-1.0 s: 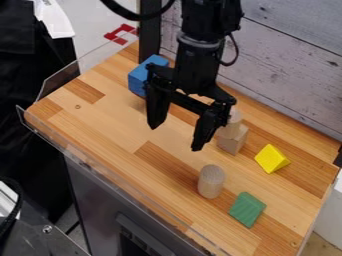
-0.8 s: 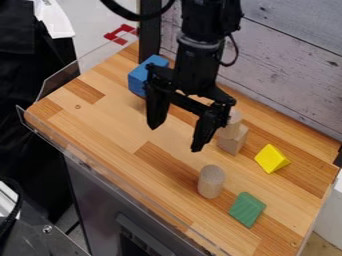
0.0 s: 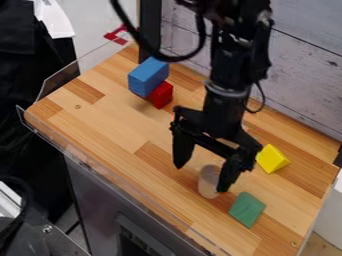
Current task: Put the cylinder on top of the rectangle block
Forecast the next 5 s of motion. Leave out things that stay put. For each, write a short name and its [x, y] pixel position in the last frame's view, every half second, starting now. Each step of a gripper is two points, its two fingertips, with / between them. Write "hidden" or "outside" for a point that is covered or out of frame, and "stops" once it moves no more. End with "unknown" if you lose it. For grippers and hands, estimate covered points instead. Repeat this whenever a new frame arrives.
natural wooden cylinder: [211, 181] [211, 181] [207, 183] [182, 127] [178, 77] [161, 64] [155, 59] [152, 57] [146, 56] [148, 58] [149, 60]
black robot gripper: [179, 167]/[222, 190] [185, 178]/[222, 198] [188, 185]/[216, 200] [161, 128]/[188, 143] [157, 78]/[183, 91] [140, 65]/[164, 75] [135, 61]/[159, 70] [133, 60]/[156, 68] [127, 59]/[150, 67] [128, 59]/[153, 67] [127, 59]/[157, 68]

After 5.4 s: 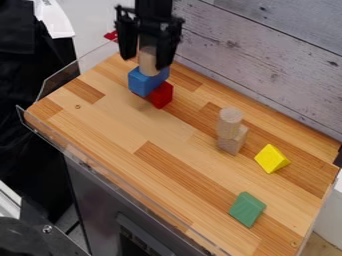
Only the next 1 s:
black robot gripper: [126, 59]/[160, 69] [117, 35]/[157, 48] [149, 64]/[190, 84]

